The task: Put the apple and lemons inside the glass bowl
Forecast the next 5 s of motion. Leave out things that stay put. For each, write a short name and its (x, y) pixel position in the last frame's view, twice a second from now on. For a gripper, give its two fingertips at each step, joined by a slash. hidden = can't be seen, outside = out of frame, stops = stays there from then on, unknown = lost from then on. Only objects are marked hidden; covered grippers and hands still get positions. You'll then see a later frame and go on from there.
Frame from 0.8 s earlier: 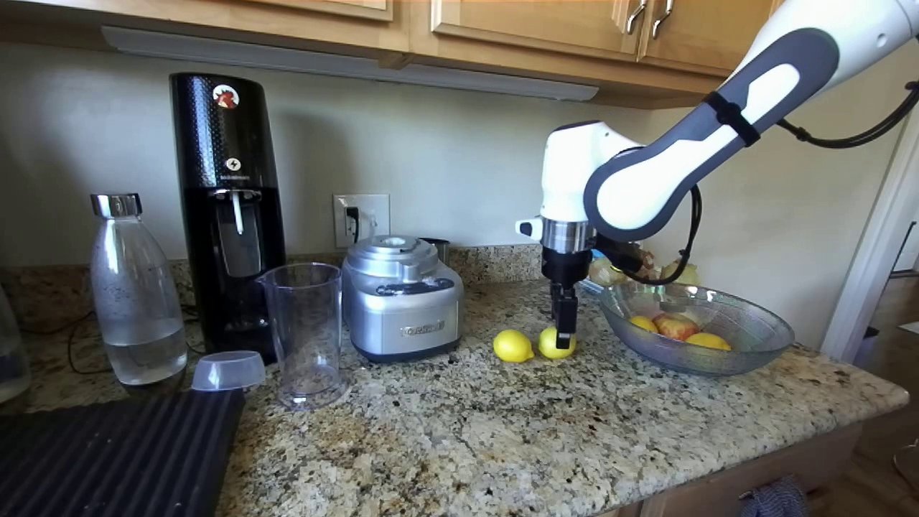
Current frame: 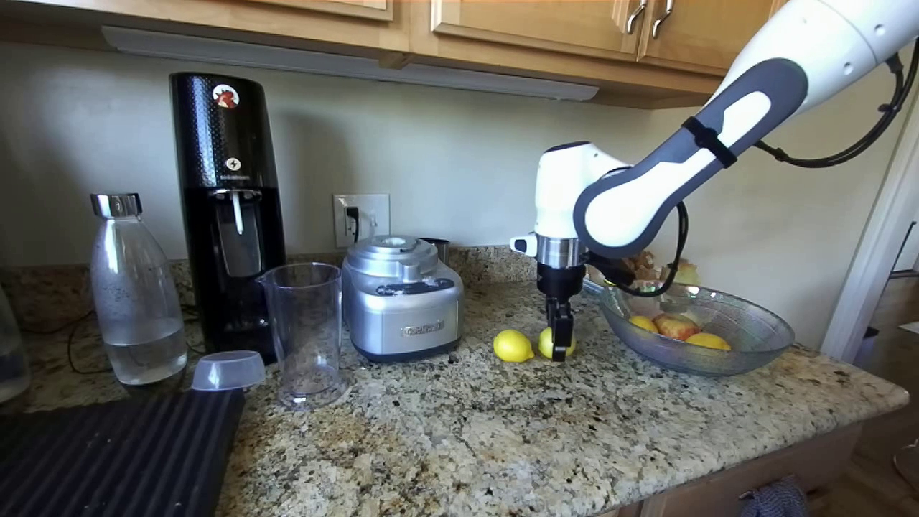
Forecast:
yellow lemon: (557, 342) (556, 336) (588, 312) (623, 287) (657, 276) (674, 299) (669, 328) (665, 342) stops
gripper: (553, 338)/(558, 360) (553, 335)/(557, 352) (574, 291)/(573, 306) (614, 260)/(604, 271) (660, 278)/(642, 286) (685, 299)/(662, 308) (688, 290)/(651, 302) (666, 277)/(627, 285) (608, 280)/(569, 285) (562, 311)/(526, 320) (534, 327)/(499, 340)

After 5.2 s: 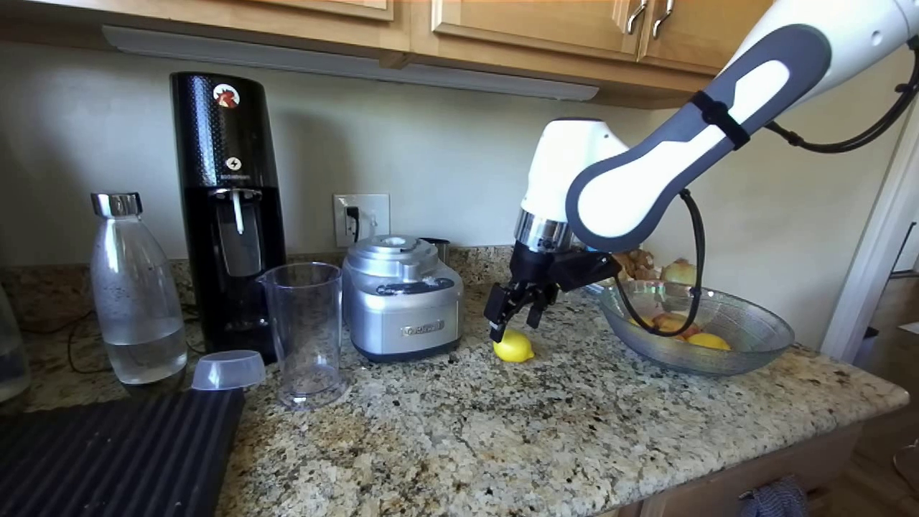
yellow lemon: (513, 346) (513, 346) (513, 346) (512, 347) (516, 344) (547, 316) (579, 288) (617, 266) (665, 287) (683, 305) (686, 315)
gripper: (530, 326)/(497, 340) (527, 333)/(495, 346) (525, 337)/(493, 349) (520, 343)/(498, 352) (519, 343)/(499, 351) (531, 322)/(510, 327) (564, 273)/(543, 276) (624, 265)/(601, 267) (676, 284)/(649, 286) (697, 303)/(666, 307) (702, 301)/(657, 305)

